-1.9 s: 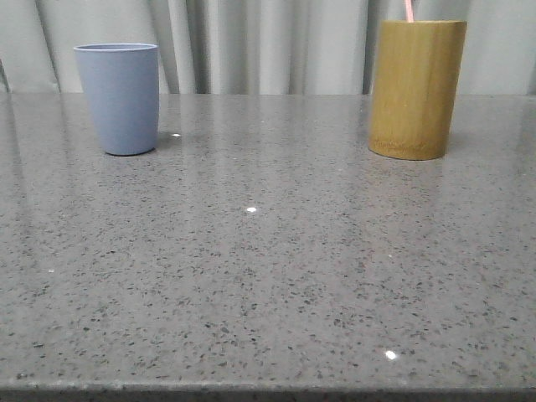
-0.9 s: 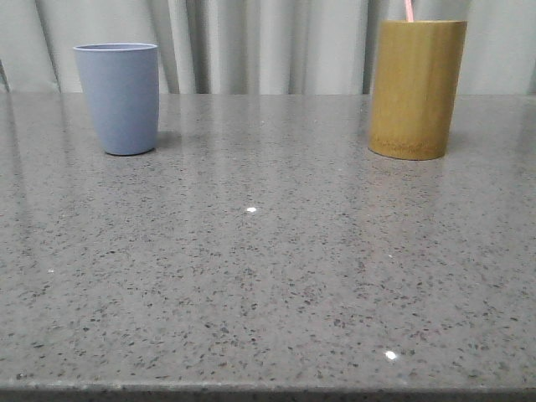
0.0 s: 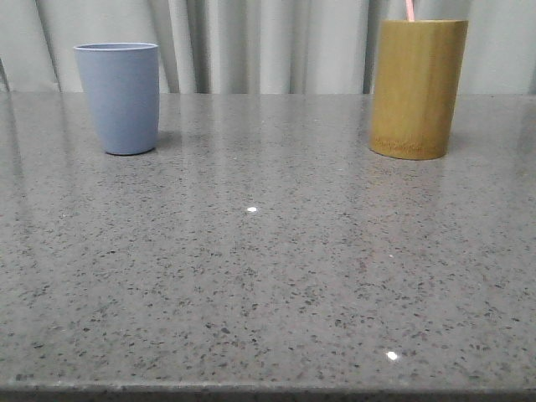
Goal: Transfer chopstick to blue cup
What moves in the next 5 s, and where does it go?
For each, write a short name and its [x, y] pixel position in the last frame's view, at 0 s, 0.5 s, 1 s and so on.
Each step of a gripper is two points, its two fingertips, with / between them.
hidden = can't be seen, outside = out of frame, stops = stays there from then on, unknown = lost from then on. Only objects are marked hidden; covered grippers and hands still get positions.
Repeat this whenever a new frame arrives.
blue cup: [121, 97] [121, 97] [121, 97] [121, 97] [121, 97] [121, 97] [117, 95] [129, 88] [202, 75] [238, 84] [241, 93]
left gripper: outside outside outside outside outside [54, 40]/[103, 35] [64, 62]/[92, 57] [87, 75]/[99, 70] [160, 64]/[171, 58] [197, 75]/[209, 69] [200, 85]/[230, 74]

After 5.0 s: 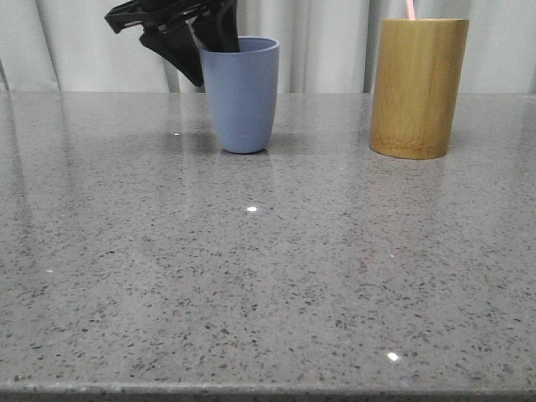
pink chopstick: [413, 33] [413, 33] [413, 33] [413, 33] [413, 33] [413, 33] [413, 32] [412, 31] [417, 10] hidden hidden

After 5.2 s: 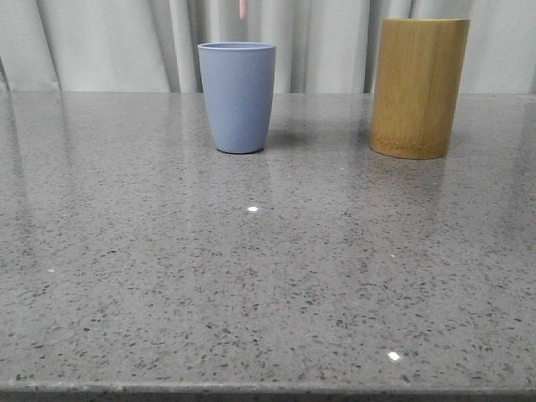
pink chopstick: [243, 3] [232, 24] [222, 30] [218, 32] stops

